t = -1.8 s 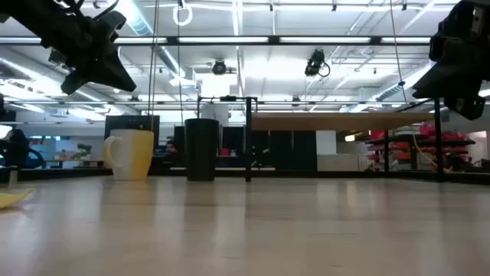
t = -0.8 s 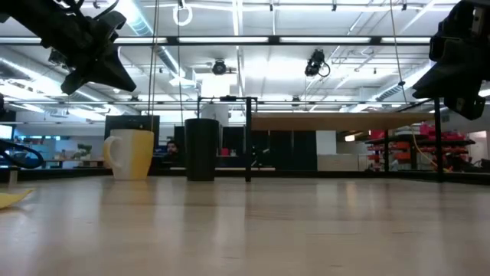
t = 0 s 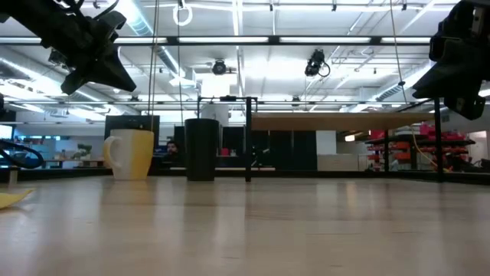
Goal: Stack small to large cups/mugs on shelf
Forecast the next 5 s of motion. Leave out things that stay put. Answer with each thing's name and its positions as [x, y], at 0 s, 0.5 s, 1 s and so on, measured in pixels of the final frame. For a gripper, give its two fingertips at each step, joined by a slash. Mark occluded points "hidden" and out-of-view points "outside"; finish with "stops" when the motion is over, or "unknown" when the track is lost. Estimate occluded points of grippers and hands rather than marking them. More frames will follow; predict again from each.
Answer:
robot's left gripper: [135, 89]/[136, 88] [135, 89]/[137, 87] [138, 86]/[139, 84] [139, 85]/[140, 83] [138, 85]/[140, 83] [142, 80]/[144, 78] [142, 79]/[143, 77] [141, 77]/[142, 76] [139, 77]/[139, 74] [136, 80]/[137, 77] [136, 80]/[137, 77]
robot's right gripper: [415, 90]/[415, 97] [415, 90]/[415, 97] [405, 78]/[407, 87] outside outside outside outside outside outside outside outside

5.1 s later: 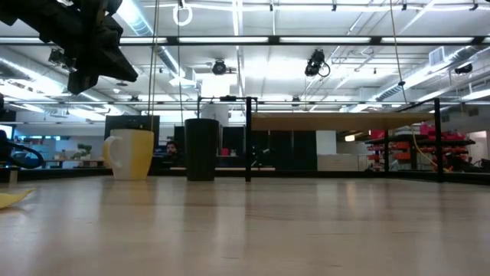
yellow mug: hidden hidden hidden hidden [473, 134] [418, 92] [355, 44] [343, 55] [353, 71] [362, 87] [367, 94]
robot's right gripper: outside outside outside outside outside [444, 81]/[444, 81] [358, 37]/[359, 37] [359, 58]/[359, 58] [369, 71]/[369, 71] [378, 83]/[379, 83] [382, 87]/[383, 87]

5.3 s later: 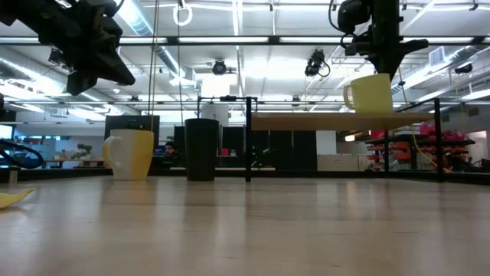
robot's right gripper: [382, 86]/[386, 85] [381, 86]/[389, 85] [386, 58]/[395, 60] [382, 23]/[383, 24] [352, 53]/[352, 53] [381, 78]/[382, 78] [385, 83]/[385, 83] [387, 86]/[387, 86] [346, 51]/[346, 51] [343, 67]/[343, 67] [345, 82]/[345, 82]

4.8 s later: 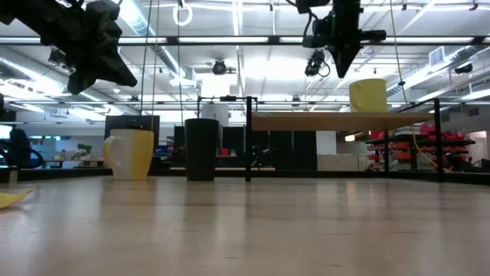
robot's right gripper: [340, 78]/[340, 78] [349, 83]/[349, 83] [348, 83]/[348, 83] [348, 83]/[348, 83] [344, 85]/[344, 85] [355, 90]/[355, 90] [353, 87]/[353, 87] [354, 12]/[354, 12] [358, 69]/[358, 69] [343, 82]/[344, 82] [325, 96]/[325, 96]

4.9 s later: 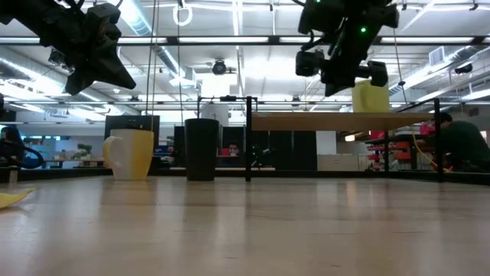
robot's right gripper: [326, 95]/[326, 95] [333, 101]/[333, 101] [343, 104]/[343, 104] [353, 105]/[353, 105] [360, 106]/[360, 106] [369, 105]/[369, 105] [378, 104]/[378, 104] [383, 104]/[383, 104] [369, 97]/[370, 97] [320, 27]/[321, 27] [321, 10]/[323, 11]

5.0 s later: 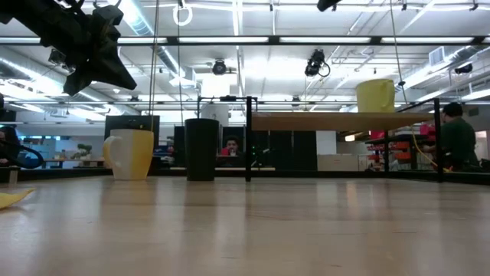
white and yellow mug: [129, 154] [129, 154] [129, 154] [129, 154] [129, 154] [131, 154] [136, 154] [142, 152] [162, 148] [190, 141] [204, 135]
robot's left gripper: [135, 88]/[136, 87] [141, 63]/[142, 63] [120, 73]/[124, 72] [115, 110]/[124, 109] [120, 129]/[131, 128] [120, 137]/[129, 137] [122, 142]/[126, 142] [131, 140]/[133, 140] [142, 138]/[143, 138] [183, 131]/[184, 130] [184, 133]/[185, 132]
robot's right gripper: [321, 10]/[323, 11] [320, 3]/[322, 5] [324, 19]/[326, 21] [339, 9]/[341, 12] [339, 9]/[340, 12] [338, 9]/[340, 12] [338, 9]/[340, 11] [348, 14]/[349, 16] [414, 8]/[415, 9] outside [432, 140]/[433, 141]

